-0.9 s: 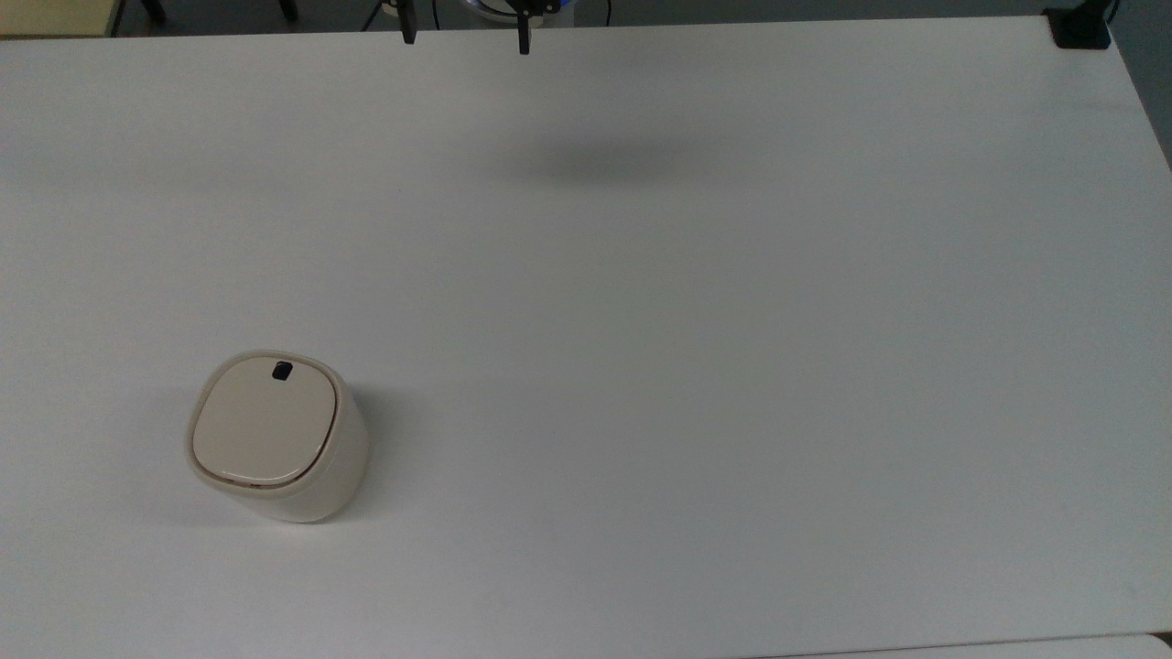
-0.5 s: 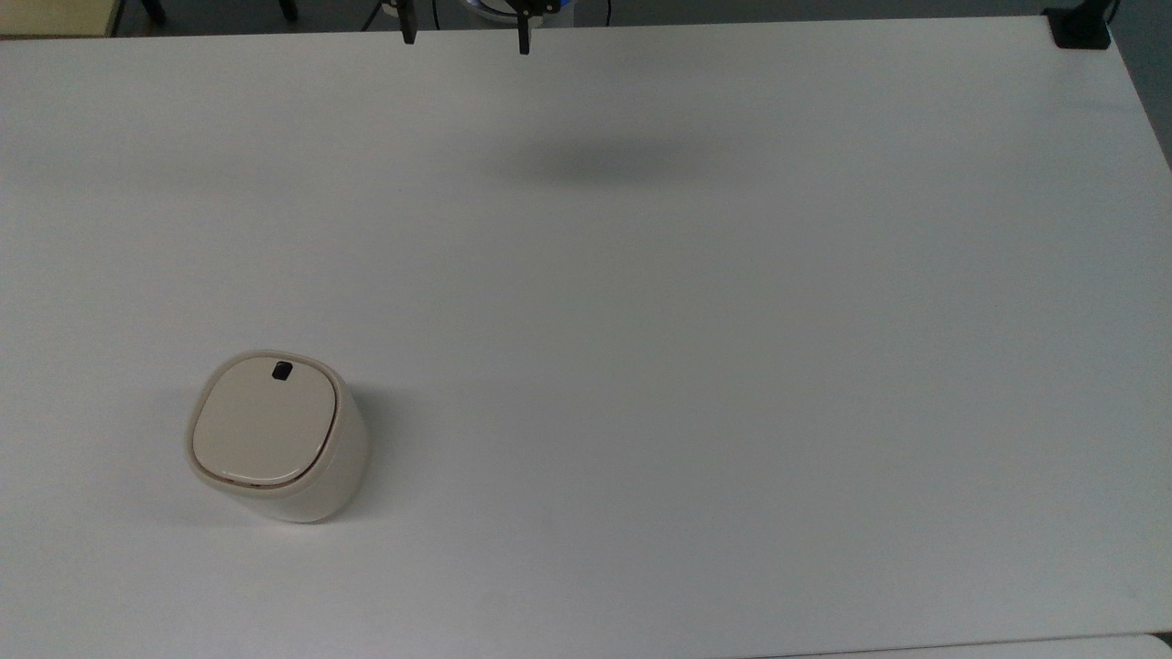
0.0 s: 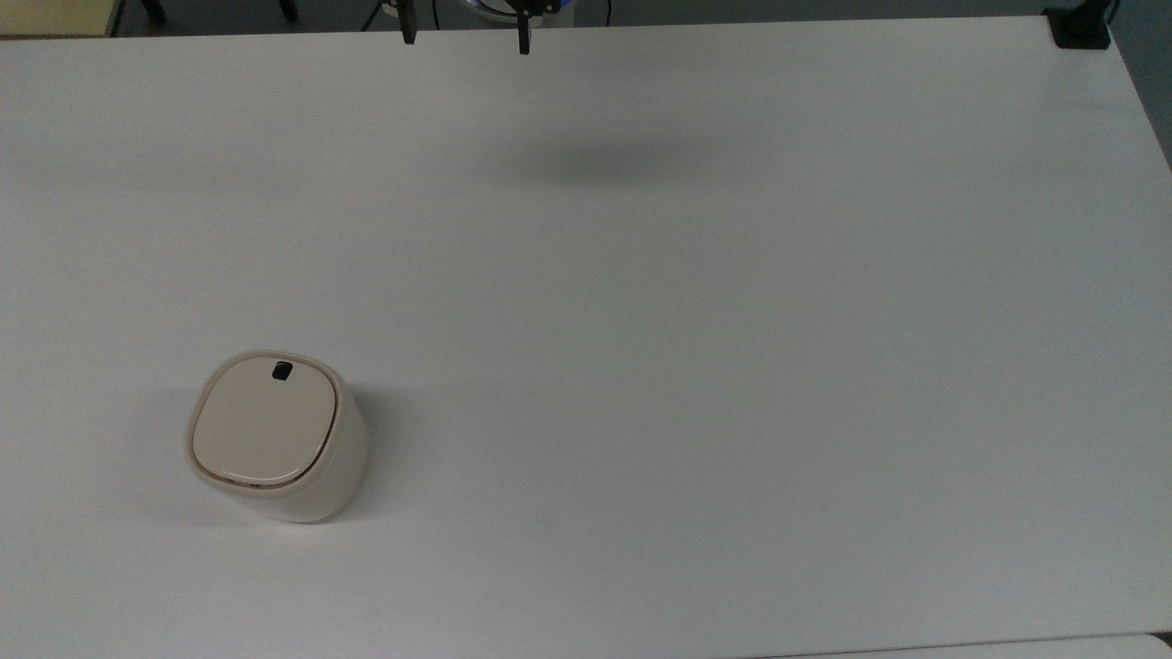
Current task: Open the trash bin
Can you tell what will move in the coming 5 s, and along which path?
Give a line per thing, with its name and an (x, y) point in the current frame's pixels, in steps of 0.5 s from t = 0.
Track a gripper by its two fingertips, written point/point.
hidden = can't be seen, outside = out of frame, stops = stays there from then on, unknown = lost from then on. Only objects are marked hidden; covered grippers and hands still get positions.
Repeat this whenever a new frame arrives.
beige trash bin lid: (266, 421) (266, 421) (266, 421) (266, 421) (266, 421) (266, 421) (266, 421) (266, 421) (247, 421) (233, 438) (225, 447)
gripper: (415, 42)/(519, 51) (409, 46)/(513, 51) (362, 105)/(458, 105) (333, 207)/(340, 208) (256, 286)/(257, 286) (262, 349)/(263, 349) (273, 373)/(274, 373) (284, 382)/(284, 382) (264, 356)/(265, 357) (300, 233)/(304, 234) (420, 93)/(442, 100)

